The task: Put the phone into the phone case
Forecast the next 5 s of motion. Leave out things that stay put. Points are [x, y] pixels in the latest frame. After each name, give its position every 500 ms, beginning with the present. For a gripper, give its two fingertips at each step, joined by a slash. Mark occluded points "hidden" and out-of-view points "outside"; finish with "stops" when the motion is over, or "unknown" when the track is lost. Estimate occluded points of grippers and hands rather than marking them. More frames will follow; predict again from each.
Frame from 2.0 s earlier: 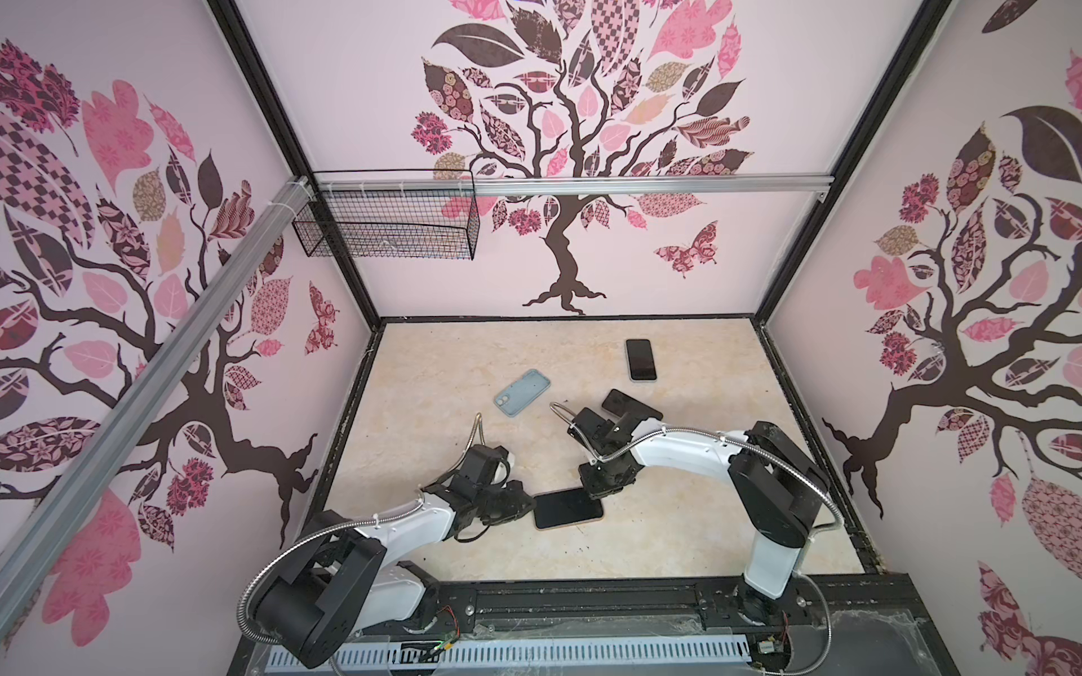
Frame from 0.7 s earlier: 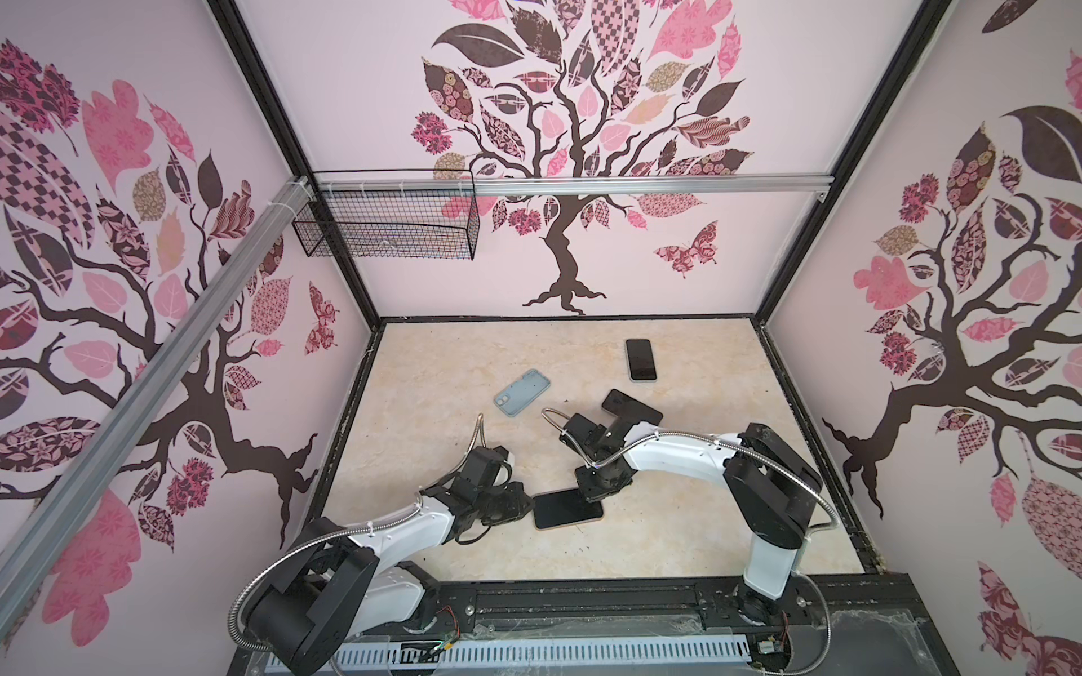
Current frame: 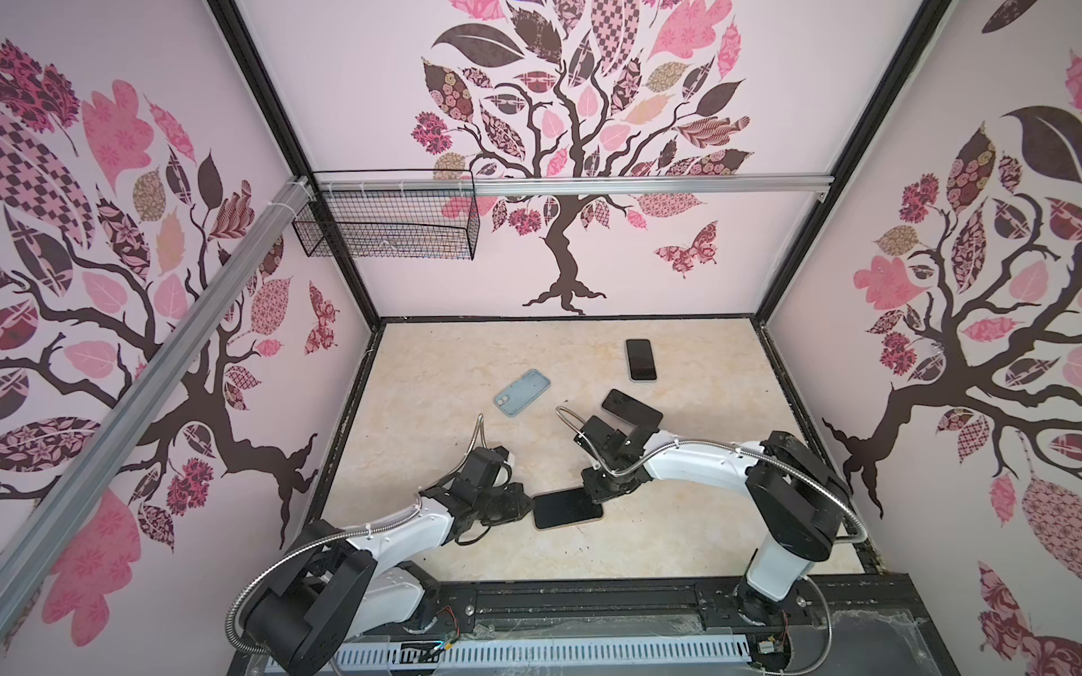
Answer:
robot's right gripper: [595, 501]/[601, 500] [591, 504]/[603, 500] [595, 513]/[604, 511] [609, 514]/[621, 511] [606, 503]/[614, 501] [603, 507]/[608, 507] stops

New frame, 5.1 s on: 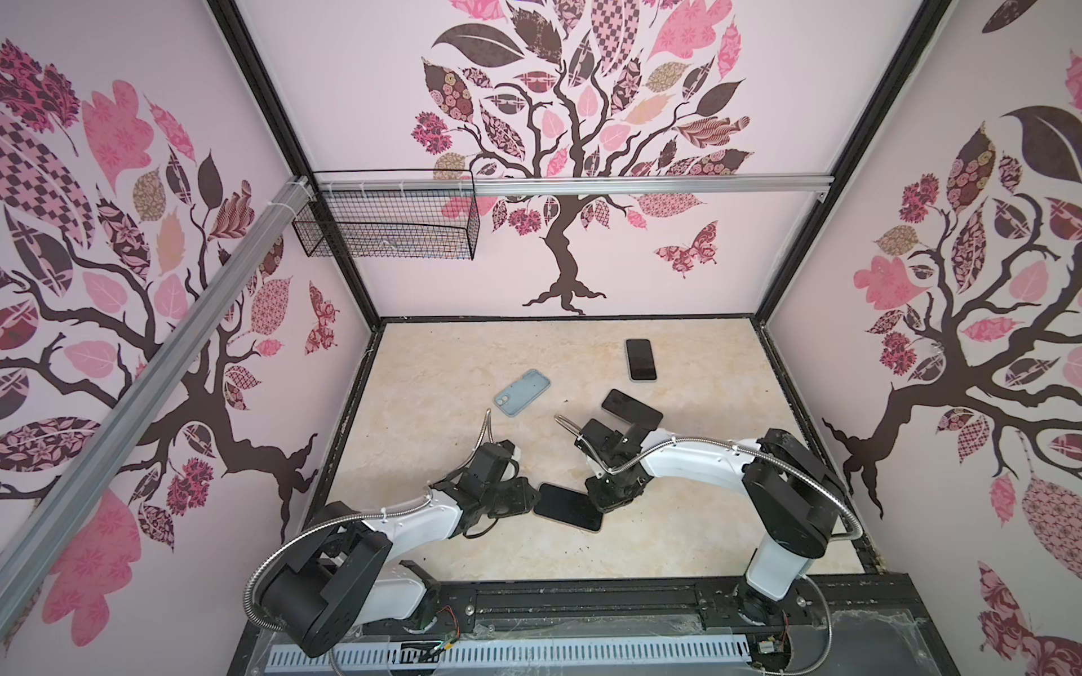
black phone in pink case: [568, 507] [568, 507] [568, 507] [568, 508] [567, 509] [571, 504] [609, 463] [659, 384] [678, 359] stops
robot's left gripper: [535, 499]/[540, 498] [533, 502]/[538, 501] [508, 497]/[525, 491] [460, 503]/[496, 485] [443, 516]/[481, 494] [440, 516]/[477, 492] [448, 512]/[483, 492] [456, 509]/[492, 491] stops
robot's right gripper: [603, 514]/[611, 511] [592, 507]/[607, 499] [581, 512]/[609, 486] [564, 513]/[586, 478] [564, 529]/[580, 490] [560, 521]/[574, 490] [598, 462]/[624, 448] [646, 374]/[676, 375] [668, 350]/[696, 353] [663, 347]/[690, 349] [663, 357]/[690, 359]

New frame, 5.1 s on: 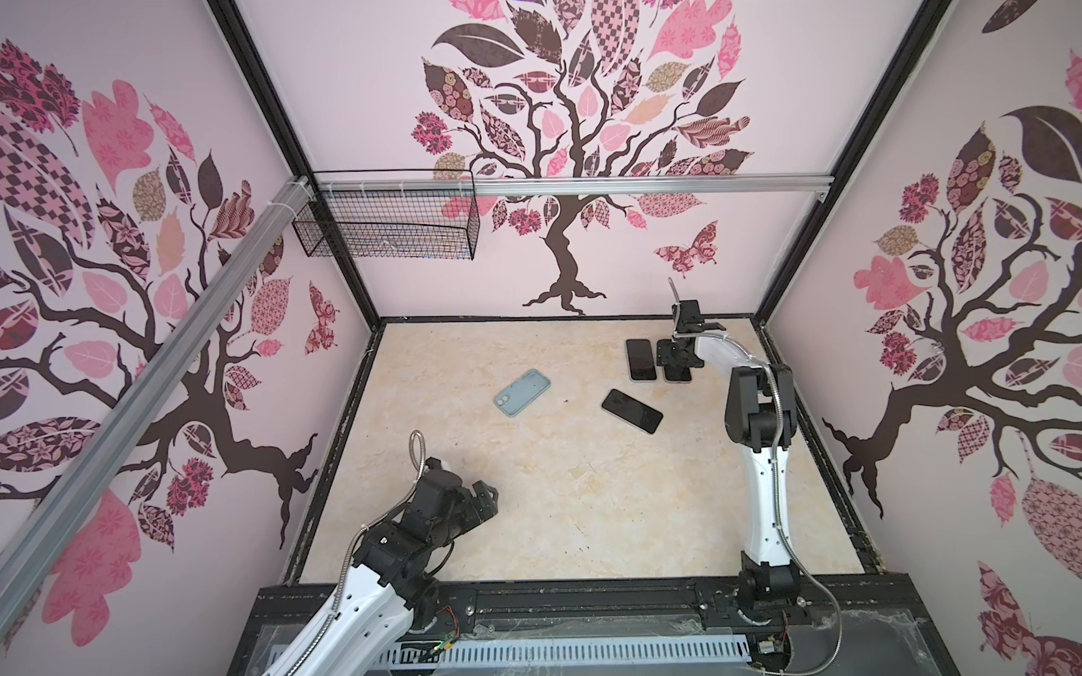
light blue phone case: [521, 392] [521, 392] [521, 392] [521, 392] [521, 392] [522, 393] [526, 399] [525, 419] [530, 459] [542, 498] [544, 504]
robot's left gripper: [460, 514]/[496, 494] [456, 514]/[492, 494] [455, 492]/[492, 472] [469, 437]/[499, 422] [485, 411]/[503, 404] [491, 411]/[507, 405] [498, 407]/[502, 405] [488, 422]/[489, 422] [496, 469]/[497, 469] [506, 501]/[508, 501] [509, 503]/[513, 503]
robot's right gripper: [663, 357]/[690, 359] [662, 354]/[688, 356] [664, 357]/[700, 359] [647, 355]/[688, 356] [633, 414]/[670, 411] [636, 425]/[673, 421] [636, 426]/[673, 423] [638, 427]/[676, 425] [631, 419]/[667, 405] [618, 419]/[645, 396] [631, 416]/[657, 396]

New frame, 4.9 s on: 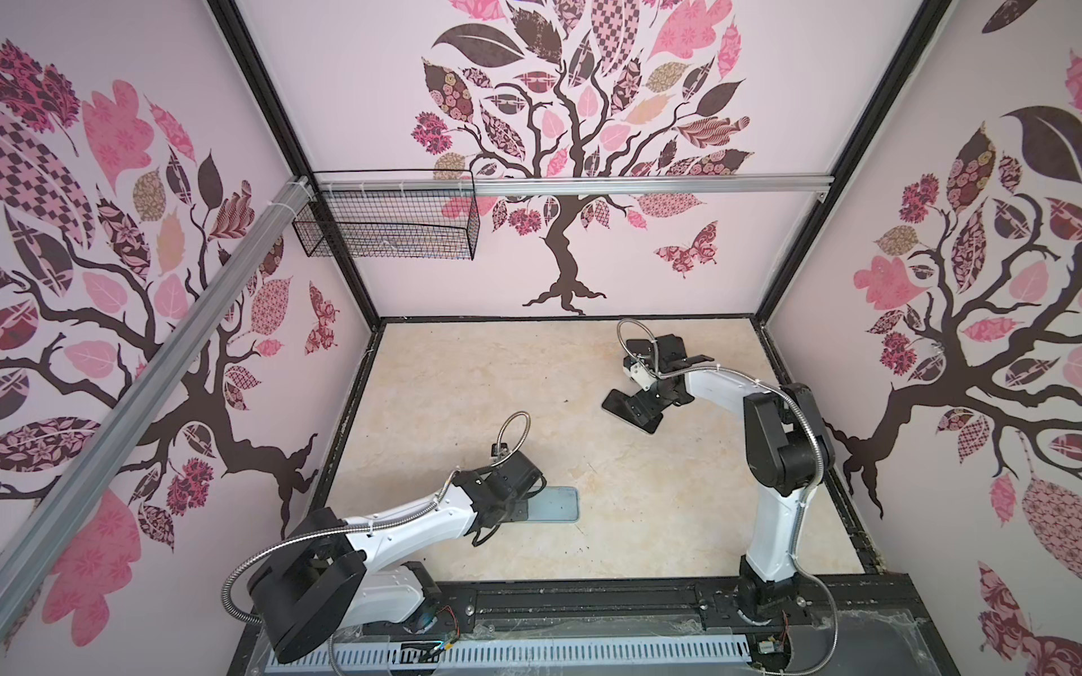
black phone: [632, 411] [632, 411] [627, 414] [631, 416] [619, 437] [600, 449] [578, 458] [575, 455] [574, 453] [568, 448] [555, 432]
robot's left gripper: [508, 503]/[511, 503] [513, 503]/[519, 503] [492, 500]/[518, 497] [475, 494]/[504, 488] [503, 486]/[538, 481] [531, 455]/[553, 443] [546, 447]/[560, 437] [552, 446]/[558, 442] [552, 444]/[554, 443] [542, 439]/[544, 438] [523, 431]/[524, 430]
robot's right gripper: [630, 415]/[657, 395] [627, 424]/[652, 404] [621, 427]/[643, 408] [622, 426]/[643, 413] [612, 448]/[634, 436] [593, 454]/[614, 440] [574, 477]/[592, 458] [569, 476]/[588, 456] [570, 473]/[589, 453] [603, 443]/[633, 432] [590, 448]/[598, 452]

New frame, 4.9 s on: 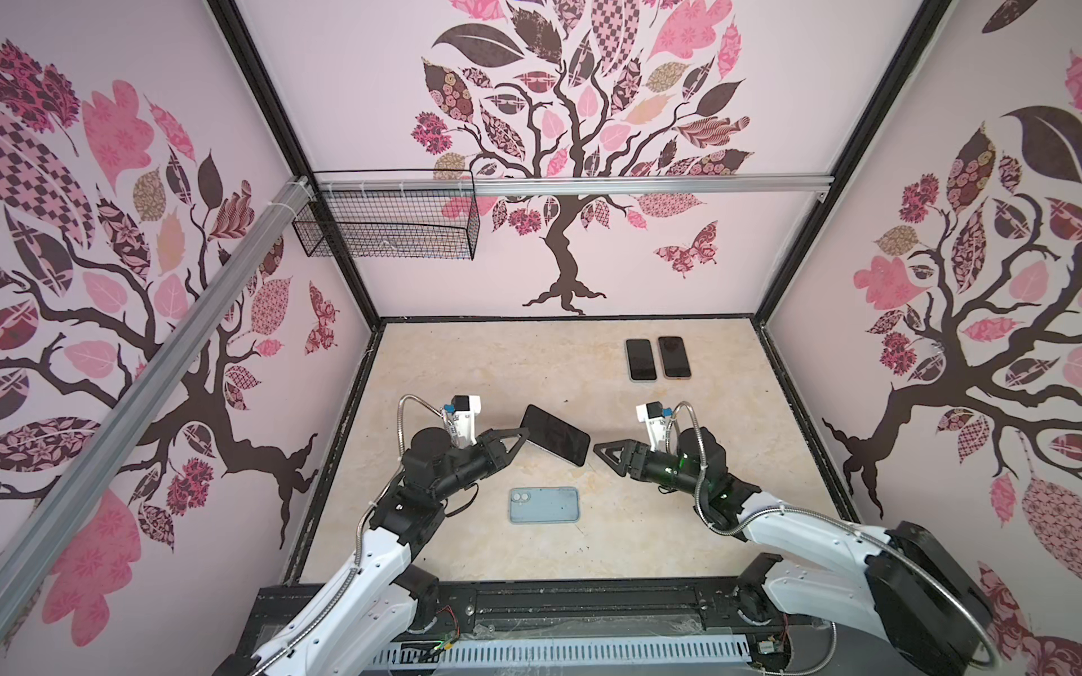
black phone: [555, 434] [555, 421] [556, 416] [555, 424] [559, 445] [562, 473] [558, 486] [552, 493] stops
robot's left gripper: [526, 433]/[528, 432] [524, 426]/[524, 425] [525, 420]/[525, 420] [520, 430]/[524, 424] [478, 465]/[503, 451] [470, 490]/[501, 478] [481, 493]/[505, 483] [491, 511]/[509, 502] [505, 514]/[517, 507] stops
robot's right gripper: [594, 448]/[606, 451] [587, 441]/[588, 444] [584, 431]/[583, 434] [582, 432]/[581, 433] [582, 449]/[584, 450] [585, 477]/[587, 478] [578, 490]/[580, 491] [575, 496]/[577, 497] [569, 496]/[571, 497] stops

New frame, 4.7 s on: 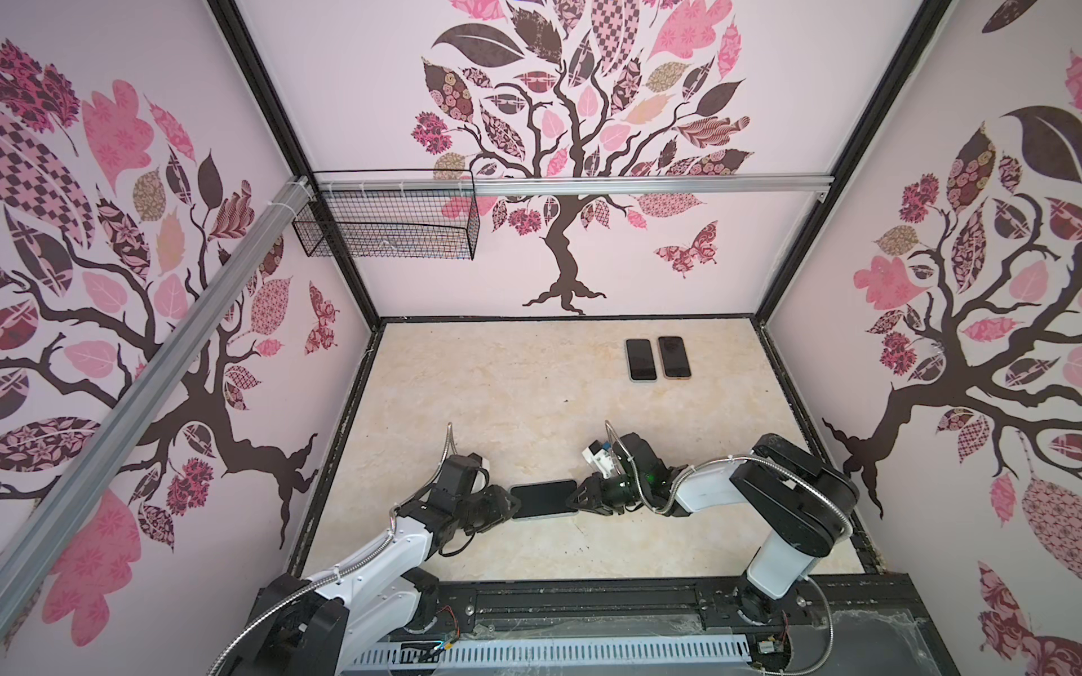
robot's left gripper: [509, 510]/[520, 504] [512, 511]/[521, 506] [516, 510]/[525, 506] [523, 507]/[531, 504] [525, 499]/[532, 496] [525, 494]/[531, 492] [525, 493]/[530, 491] [525, 491]/[530, 489] [524, 490]/[534, 486] [517, 492]/[530, 488] [525, 483]/[534, 481]
robot's right gripper: [566, 503]/[572, 506] [568, 495]/[582, 496] [582, 493]/[590, 492] [586, 495]/[590, 494] [587, 494]/[590, 494] [587, 495]/[590, 494] [586, 495]/[590, 495] [588, 496]/[592, 495] [584, 492]/[592, 490] [588, 480]/[599, 478] [589, 473]/[596, 472]

